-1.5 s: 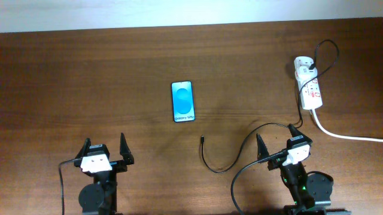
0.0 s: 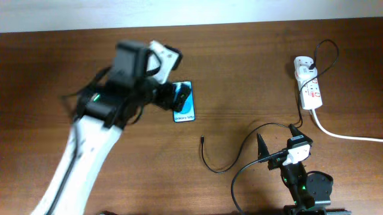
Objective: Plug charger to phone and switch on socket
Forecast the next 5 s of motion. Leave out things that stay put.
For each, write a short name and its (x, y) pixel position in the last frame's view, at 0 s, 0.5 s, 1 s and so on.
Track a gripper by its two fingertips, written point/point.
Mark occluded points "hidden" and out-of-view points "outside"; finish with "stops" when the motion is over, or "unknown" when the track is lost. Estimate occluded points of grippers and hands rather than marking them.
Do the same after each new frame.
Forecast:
robot's left gripper: (158, 75)/(188, 89) (168, 79)/(198, 80) (165, 95)/(192, 92) (168, 96)/(194, 92) (168, 96)/(194, 92) (168, 96)/(194, 92) (170, 96)/(195, 93) (170, 95)/(195, 91) (170, 93)/(195, 90) (172, 97)/(196, 94) (171, 98)/(196, 94)

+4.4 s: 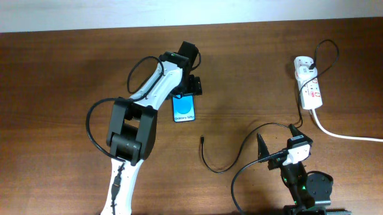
blue-screen smartphone: (183, 102) (183, 102) (182, 103) (181, 103) (181, 103) (181, 105) (180, 107) (190, 107) (200, 84) (189, 75) (189, 75)
robot's left gripper: (171, 97)/(196, 93) (171, 98)/(196, 94) (171, 101)/(194, 98) (171, 104)/(193, 101) (171, 105)/(192, 102) (171, 106)/(192, 103) (171, 105)/(192, 103) (183, 108)/(202, 102) (198, 90)/(205, 72) (189, 81)/(190, 60) (189, 82)/(190, 60)

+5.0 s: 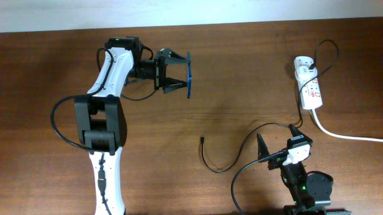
robot's right gripper: (259, 134)/(289, 125) (259, 134)/(289, 125) (259, 134)/(289, 125) (259, 134)/(289, 125) (241, 155)/(266, 128) (267, 127)/(302, 102) (217, 106)/(248, 103) (176, 83)/(200, 81) (185, 81)/(197, 80) (187, 80)/(193, 80) (193, 77)/(193, 77)

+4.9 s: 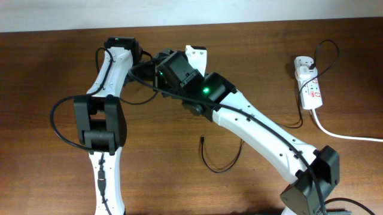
blue-screen smartphone: hidden hidden (189, 76) (188, 76) (187, 75) (187, 73) (187, 69) (157, 55) (141, 56) stops
robot's left gripper: (189, 86)/(189, 59) (189, 84)/(189, 58) (189, 81)/(189, 60) (189, 76)/(189, 64) (189, 75)/(189, 65) (189, 71)/(189, 68) (189, 68)/(189, 67) (149, 49)/(149, 49) (143, 55)/(143, 55) stops
robot's right gripper: (190, 79)/(190, 79) (200, 66)/(200, 67) (192, 77)/(192, 78) (186, 76)/(186, 77) (189, 74)/(190, 75) (187, 73)/(187, 73) (185, 48)/(199, 77) (214, 123)/(243, 129) (202, 140)/(216, 143) (201, 142)/(208, 144) (199, 143)/(204, 144)

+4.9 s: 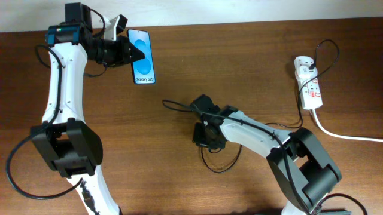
blue-screen smartphone: (141, 57) (141, 57) (141, 57) (156, 46) (167, 44) (173, 45) stops
black charger cable plug: hidden hidden hidden (190, 97) (181, 91) (175, 84) (174, 83) stops
robot's left gripper: (143, 56)/(143, 56) (143, 56)/(143, 56) (143, 56)/(143, 56) (156, 42)/(156, 41) (175, 44)/(175, 43) (175, 43)/(175, 43) (169, 40)/(169, 40) (171, 41)/(171, 41) (172, 41)/(171, 41) (174, 42)/(173, 41) (175, 41)/(175, 41)
robot's right gripper: (200, 143)/(205, 144) (199, 143)/(206, 145) (201, 145)/(205, 145) (192, 107)/(192, 107) (183, 100)/(183, 100) (177, 91)/(178, 91) (174, 92)/(174, 92) (174, 91)/(174, 91) stops

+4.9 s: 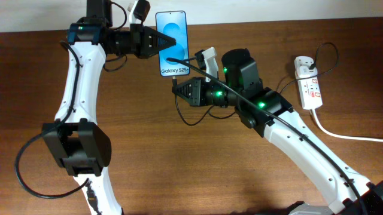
blue-screen smartphone: (172, 44) (172, 44) (172, 43) (172, 43) (171, 42) (170, 42) (167, 42) (166, 42) (167, 42) (165, 40) (165, 37)
black charger cable plug: (174, 81) (175, 81) (175, 81) (175, 80) (174, 79) (174, 79) (170, 78) (169, 78) (171, 74) stops
robot's left gripper: (175, 41)/(175, 41) (175, 41)/(175, 41) (175, 41)/(175, 41) (174, 41)/(174, 41) (174, 41)/(174, 41) (173, 41)/(173, 40) (170, 41)/(170, 40) (169, 41)/(169, 40) (168, 40)/(168, 39) (163, 38)/(163, 37) (168, 36)/(168, 35)
robot's right gripper: (175, 89)/(175, 89) (176, 88)/(176, 88) (176, 88)/(177, 88) (176, 87)/(176, 87) (176, 86)/(176, 86) (175, 85)/(175, 85) (174, 83)/(174, 83) (170, 84)/(170, 84) (168, 83)/(168, 83) (170, 81)/(171, 81) (171, 83)/(171, 83)

